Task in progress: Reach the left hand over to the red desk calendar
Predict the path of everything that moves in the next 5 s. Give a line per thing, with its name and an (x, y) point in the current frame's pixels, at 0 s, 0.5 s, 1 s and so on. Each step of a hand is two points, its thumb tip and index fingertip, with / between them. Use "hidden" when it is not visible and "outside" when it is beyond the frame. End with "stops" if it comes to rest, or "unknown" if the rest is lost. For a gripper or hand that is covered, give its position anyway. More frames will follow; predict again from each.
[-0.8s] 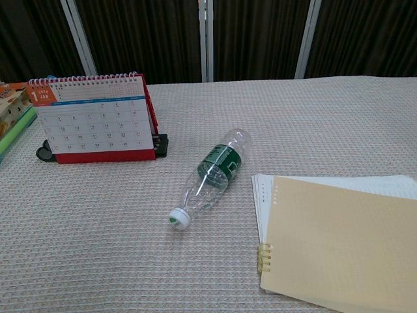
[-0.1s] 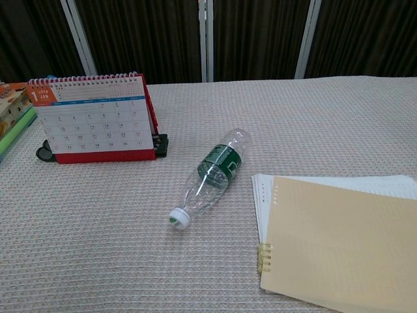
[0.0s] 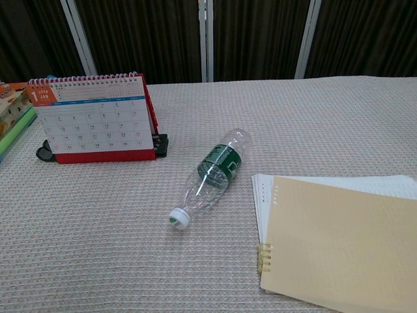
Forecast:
red desk calendar: (95, 118) (95, 118) (95, 118) (95, 118) (99, 117) (104, 116) stops
left robot hand: outside (0, 175)/(20, 123) (20, 190)/(43, 136) (33, 199)/(58, 143) (44, 196)/(68, 141) (68, 187)/(90, 129) (84, 127)/(93, 74) (82, 60)/(90, 17) (81, 73)/(98, 31) (83, 105)/(104, 61) (78, 104)/(102, 61)

